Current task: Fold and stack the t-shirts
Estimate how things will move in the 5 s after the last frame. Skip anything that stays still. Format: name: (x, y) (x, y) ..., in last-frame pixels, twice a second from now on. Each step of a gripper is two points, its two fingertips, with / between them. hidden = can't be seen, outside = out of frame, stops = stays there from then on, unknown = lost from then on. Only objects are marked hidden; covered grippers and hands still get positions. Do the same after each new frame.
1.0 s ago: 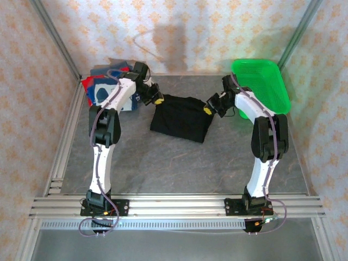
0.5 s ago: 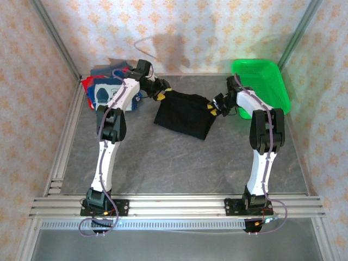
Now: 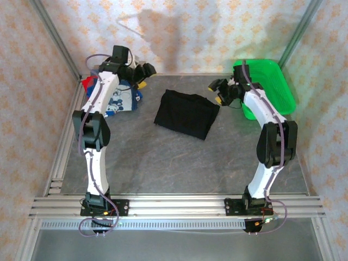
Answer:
black folded t-shirt: (186, 114) (186, 114) (186, 114) (189, 113) (180, 103) (160, 87) (149, 81) (135, 71) (125, 73) (118, 83) (116, 86)
robot's left gripper: (146, 84)/(156, 75) (153, 111)/(164, 105) (158, 113)/(170, 110) (170, 110)/(171, 110) (167, 91)/(167, 91) (156, 74)/(156, 74) (140, 66)/(140, 66) (128, 55)/(128, 55) (115, 60)/(115, 60) (99, 75)/(99, 75) (91, 87)/(95, 85)
robot's right gripper: (209, 89)/(215, 99) (189, 109)/(198, 116) (190, 103)/(199, 111) (192, 94)/(202, 105) (195, 95)/(205, 107) (195, 96)/(205, 108) (195, 98)/(205, 109) (196, 98)/(205, 110) stops

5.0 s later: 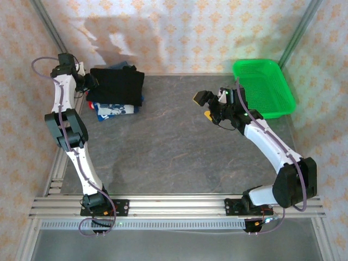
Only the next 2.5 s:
robot's left gripper: (91, 87)/(95, 85) (71, 89)/(84, 77) (69, 97)/(85, 83) (96, 131)/(114, 125) (104, 124)/(122, 121) (103, 123)/(122, 120)
robot's right gripper: (195, 99)/(205, 112) (197, 97)/(208, 110) (229, 102)/(244, 114) (246, 135)/(264, 144) (240, 122)/(257, 129) (242, 121)/(260, 129)

